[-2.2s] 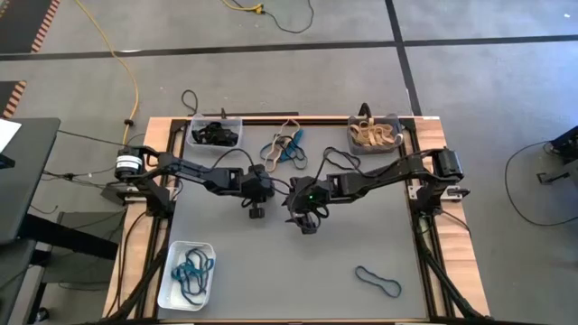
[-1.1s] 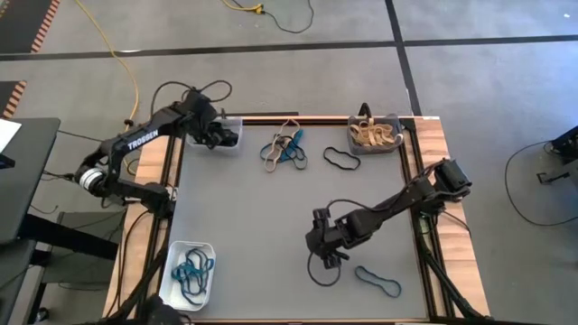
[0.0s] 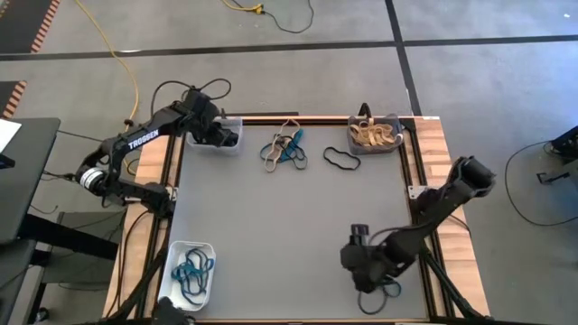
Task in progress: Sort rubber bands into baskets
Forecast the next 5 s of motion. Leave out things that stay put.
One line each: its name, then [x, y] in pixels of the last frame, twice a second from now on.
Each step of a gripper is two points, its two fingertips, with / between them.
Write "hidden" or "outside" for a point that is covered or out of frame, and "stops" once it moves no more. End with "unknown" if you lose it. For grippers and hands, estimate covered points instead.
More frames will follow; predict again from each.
teal rubber band: [377, 282] [377, 282] [377, 282] [377, 282] [372, 278] [351, 256] [325, 232] [314, 219] [310, 222] stops
robot's left gripper: [213, 126]/[220, 132] [254, 151]/[258, 160] [280, 178]/[282, 189] [291, 202]/[291, 213] [298, 209]/[297, 221] [298, 219]/[296, 231] [305, 219]/[302, 231] [308, 216]/[307, 228] [310, 214]/[309, 225] [312, 215]/[311, 225] [311, 226]/[311, 226]
robot's right gripper: [346, 266]/[345, 248] [370, 287]/[370, 268] [371, 289]/[372, 271] [371, 287]/[373, 271] [367, 274]/[367, 273] [351, 257]/[351, 256] [322, 231]/[322, 230] [311, 220]/[311, 219] [311, 221]/[311, 220] stops

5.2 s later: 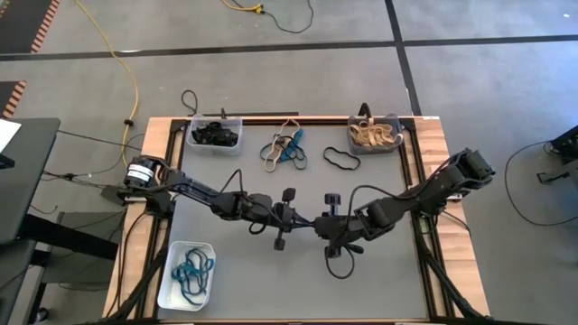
teal rubber band: [304, 223] [266, 233] [228, 244] [194, 258] [189, 269] [187, 278] stops
robot's left gripper: [311, 226]/[311, 226] [292, 226]/[292, 226] [235, 228]/[235, 228] [187, 254]/[187, 254] [178, 276]/[178, 276] [187, 273]/[188, 277] [186, 256]/[192, 269] [220, 221]/[226, 234] [266, 177]/[274, 189] [291, 185]/[293, 198] [293, 162]/[296, 175]
robot's right gripper: [314, 224]/[314, 222] [316, 227]/[318, 211] [317, 227]/[318, 211] [317, 230]/[318, 214] [319, 231]/[320, 215] [318, 231]/[320, 215] [318, 233]/[320, 216] [318, 233]/[320, 217] [323, 209]/[328, 194] [325, 188]/[333, 176] [315, 167]/[322, 156]

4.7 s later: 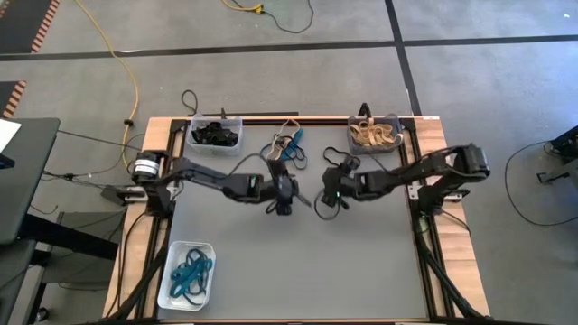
thin black rubber band: [292, 153] [292, 153] [292, 153] [292, 153] [294, 153] [302, 154] [303, 157] [302, 158] [299, 158] [256, 142] [225, 134]
robot's left gripper: [294, 177]/[296, 190] [292, 160]/[295, 172] [296, 160]/[299, 172] [295, 163]/[298, 175] [292, 161]/[295, 173] [296, 152]/[299, 164] [301, 146]/[305, 158] [302, 150]/[304, 159] [300, 152]/[300, 152] [256, 120]/[256, 120] [206, 108]/[206, 108]
robot's right gripper: [324, 181]/[331, 169] [312, 161]/[319, 150] [304, 160]/[310, 150] [303, 161]/[308, 153] [305, 159]/[305, 159] [311, 156]/[311, 156] [313, 160]/[314, 160] [311, 165]/[312, 165] [311, 169]/[312, 164] [310, 174]/[313, 158] [311, 175]/[315, 159]

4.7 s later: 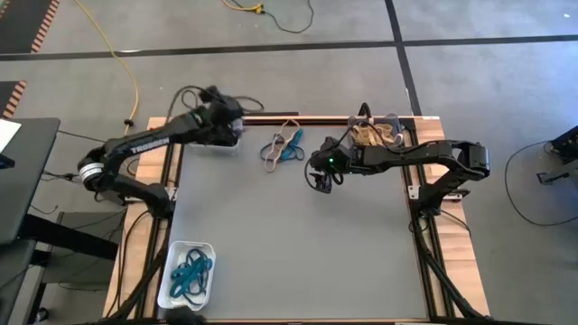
thin black rubber band: [234, 134] [219, 134] [219, 132] hidden hidden [220, 129] stops
gray plastic basket: [375, 135] [375, 135] [375, 135] [375, 135] [375, 135] [375, 136] [372, 153] [372, 163] stops
bundle of tan rubber bands: [372, 135] [372, 135] [372, 135] [372, 135] [372, 135] [373, 135] [368, 166] [364, 180] stops
robot's left gripper: [230, 107]/[230, 107] [206, 118]/[206, 118] [206, 128]/[208, 131] [209, 121]/[215, 128] [239, 140]/[242, 148] [257, 151]/[260, 159] [260, 156]/[262, 164] stops
robot's right gripper: [310, 174]/[313, 158] [314, 177]/[318, 162] [316, 178]/[320, 162] [317, 173]/[321, 158] [331, 169]/[337, 156] [334, 167]/[337, 159] [331, 172]/[331, 172] [330, 170]/[331, 167] [330, 169]/[331, 166] [340, 167]/[341, 164] [359, 163]/[360, 160]

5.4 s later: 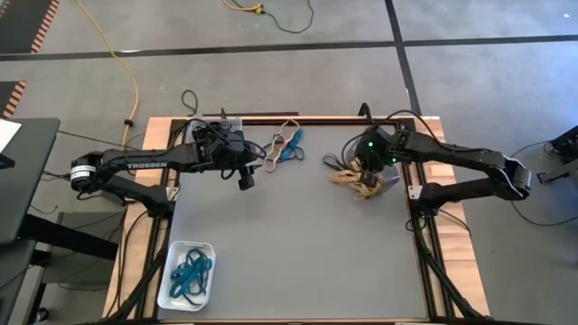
robot's right gripper: [359, 166]/[360, 163] [346, 183]/[347, 174] [357, 169]/[364, 154] [370, 164]/[378, 151] [377, 157]/[379, 155] [377, 157]/[377, 157] [369, 155]/[369, 154] [375, 153]/[380, 146] [375, 153]/[384, 142] [376, 156]/[386, 145] [382, 155]/[391, 145]

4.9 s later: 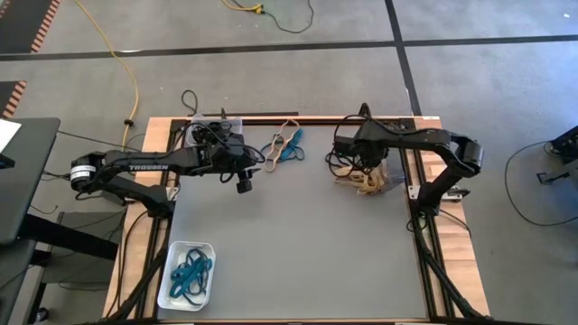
gray plastic basket: [380, 164] [380, 164] [383, 167] [382, 166] [378, 161] [377, 156] [374, 150] stops
bundle of tan rubber bands: [363, 179] [363, 178] [367, 182] [372, 182] [373, 177] [375, 171] [376, 162] [375, 158] stops
robot's left gripper: [258, 160]/[260, 169] [257, 160]/[259, 169] [257, 161]/[258, 170] [256, 161]/[258, 170] [256, 161]/[258, 170] [257, 161]/[259, 169] [257, 160]/[259, 169] [258, 160]/[260, 169] [258, 160]/[260, 169] [273, 166]/[274, 175] [289, 177]/[290, 186]
robot's right gripper: [382, 154]/[390, 144] [387, 153]/[396, 143] [389, 149]/[392, 147] [385, 149]/[386, 148] [374, 139]/[375, 139] [369, 134]/[369, 133] [362, 132]/[363, 129] [361, 132]/[363, 123] [359, 145]/[362, 136] [369, 193]/[369, 183] [351, 188]/[351, 178]

